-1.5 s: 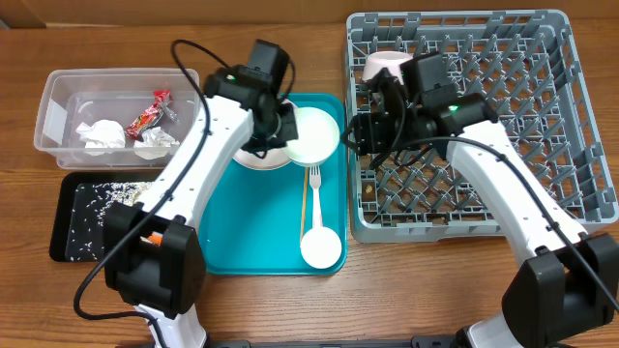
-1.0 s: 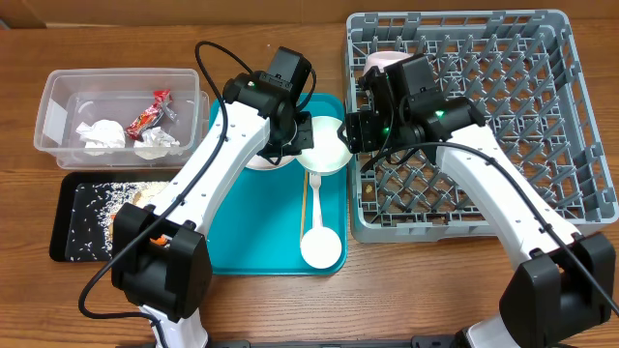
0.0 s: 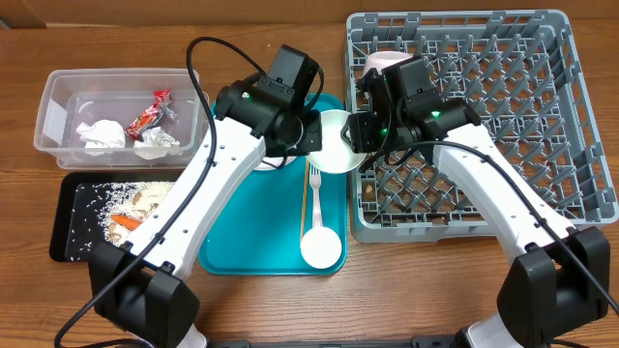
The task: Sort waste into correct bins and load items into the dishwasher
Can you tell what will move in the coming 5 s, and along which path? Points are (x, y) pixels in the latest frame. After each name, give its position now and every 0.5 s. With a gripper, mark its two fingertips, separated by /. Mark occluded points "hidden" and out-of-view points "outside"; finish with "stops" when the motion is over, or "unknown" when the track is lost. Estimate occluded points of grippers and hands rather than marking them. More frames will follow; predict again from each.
white bowl: (336, 141) (333, 143) (330, 145) (328, 148) (333, 143) (333, 143) (348, 125) (363, 107) (439, 50) (486, 51) (509, 61)
robot's left gripper: (303, 142)/(304, 142) (300, 143)/(300, 143) (299, 143)/(299, 143) (296, 149)/(296, 149) (301, 144)/(301, 144) (302, 145)/(302, 145) (302, 145)/(305, 145) (266, 102)/(320, 100) (247, 100)/(303, 96) stops
robot's right gripper: (343, 135)/(363, 131) (342, 136)/(364, 131) (346, 136)/(360, 133) (347, 135)/(359, 133) (346, 136)/(361, 133) (351, 139)/(358, 137) (357, 142)/(358, 142) (378, 115)/(378, 115) (488, 35)/(489, 35) (524, 39)/(524, 39) (525, 40)/(525, 40)

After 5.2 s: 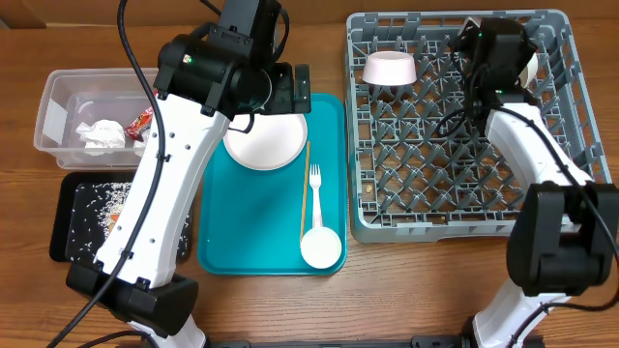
white bowl: (517, 64) (516, 64) (515, 65) (515, 65) (515, 64) (511, 64) (496, 72) (475, 86) (470, 89) hidden hidden
robot's right gripper: (518, 46)/(519, 46) (515, 45)/(515, 45) (516, 43)/(516, 43) (516, 43)/(516, 42) (513, 42)/(513, 42) (503, 45)/(503, 45) (481, 55)/(483, 52) (443, 83)/(470, 49) (435, 63)/(481, 40) (417, 53)/(428, 51) (398, 41)/(398, 41)

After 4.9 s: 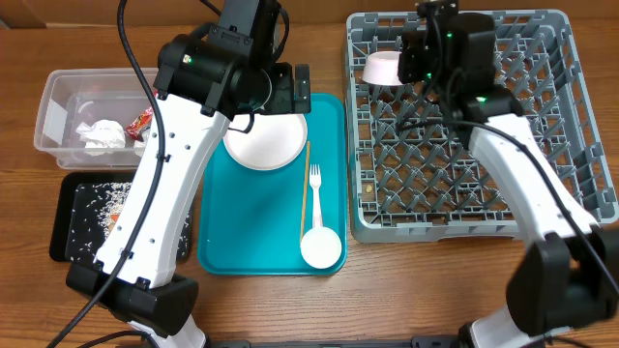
robot's left gripper: (247, 100)/(303, 96) (247, 100)/(303, 96) (247, 100)/(303, 96) (247, 100)/(303, 96) (247, 100)/(303, 96) (247, 100)/(303, 96) (247, 100)/(303, 96) (250, 103)/(305, 99) (258, 152)/(278, 152) (284, 215)/(304, 219) (293, 236)/(312, 240)
robot's right gripper: (403, 38)/(403, 38) (385, 43)/(385, 43) (380, 79)/(380, 79) (384, 94)/(384, 94) (402, 77)/(405, 77) (388, 129)/(402, 128) (385, 157)/(400, 157) (372, 160)/(411, 161) (380, 163)/(413, 164) stops

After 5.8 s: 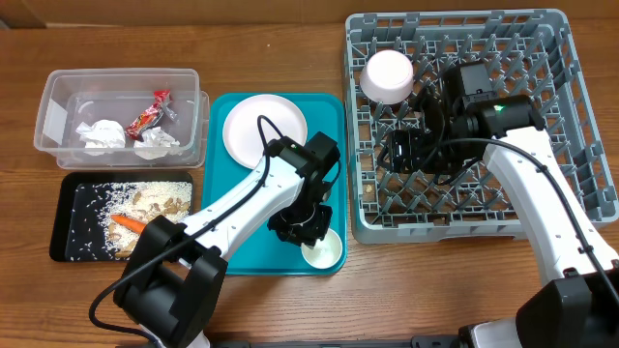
white cup: (321, 247) (314, 211) (307, 175) (309, 151) (313, 134) (318, 137) (323, 140) (323, 140) (323, 139) (322, 140) (323, 127)
robot's left gripper: (303, 245)/(311, 247) (304, 248)/(304, 248) (287, 177)/(287, 177) (288, 138)/(288, 138) (295, 132)/(295, 132) (296, 132)/(296, 132) (304, 136)/(304, 136) (304, 136)/(304, 136) (304, 136)/(304, 136) (302, 135)/(305, 139) (286, 127)/(289, 131)
robot's right gripper: (380, 162)/(415, 163) (379, 162)/(416, 163) (378, 166)/(418, 168) (357, 173)/(382, 164) (350, 169)/(358, 146) (349, 158)/(345, 126) (327, 171)/(321, 132) (325, 164)/(321, 131) (324, 158)/(320, 129) (324, 158)/(320, 130) (323, 153)/(322, 126)

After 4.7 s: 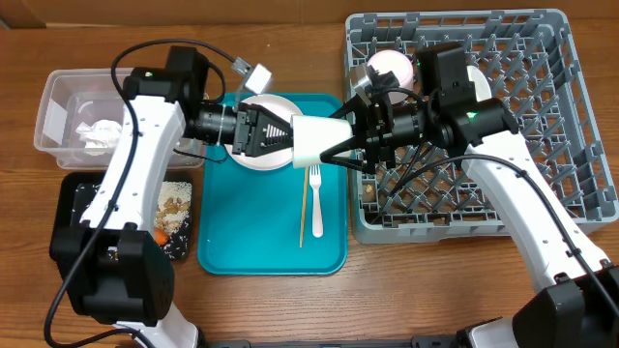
white cup: (322, 140) (324, 118) (372, 104) (420, 91) (414, 120) (415, 124) (415, 126) (410, 131) stops
robot's left gripper: (298, 133)/(301, 137) (285, 130)/(288, 133) (280, 137)/(284, 140) (277, 141)/(283, 142) (275, 147)/(281, 148) (275, 147)/(280, 148) stops
robot's right gripper: (324, 158)/(320, 130) (324, 131)/(331, 110) (378, 109)/(404, 109) (411, 100)/(443, 103) (404, 120)/(434, 123) (404, 123)/(434, 126) (403, 123)/(432, 126) (394, 126)/(439, 130) (401, 104)/(447, 108) (424, 134)/(424, 134) (425, 135)/(425, 135)

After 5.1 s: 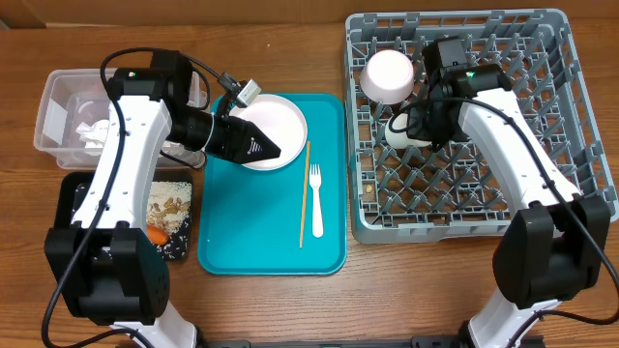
robot's left gripper: (271, 151)/(279, 152) (271, 151)/(279, 152) (271, 151)/(279, 152) (271, 151)/(279, 152) (253, 152)/(262, 151) (220, 155)/(260, 147) (217, 145)/(262, 138) (225, 134)/(251, 130) (230, 146)/(245, 144) (229, 142)/(243, 139) (227, 157)/(242, 154)
robot's right gripper: (424, 132)/(424, 132) (410, 122)/(412, 122) (400, 119)/(408, 120) (387, 115)/(407, 118) (396, 115)/(423, 117) (384, 125)/(427, 130) (382, 125)/(426, 130) (383, 127)/(426, 132) (382, 125)/(426, 131) (381, 132)/(423, 137) (381, 132)/(424, 137)

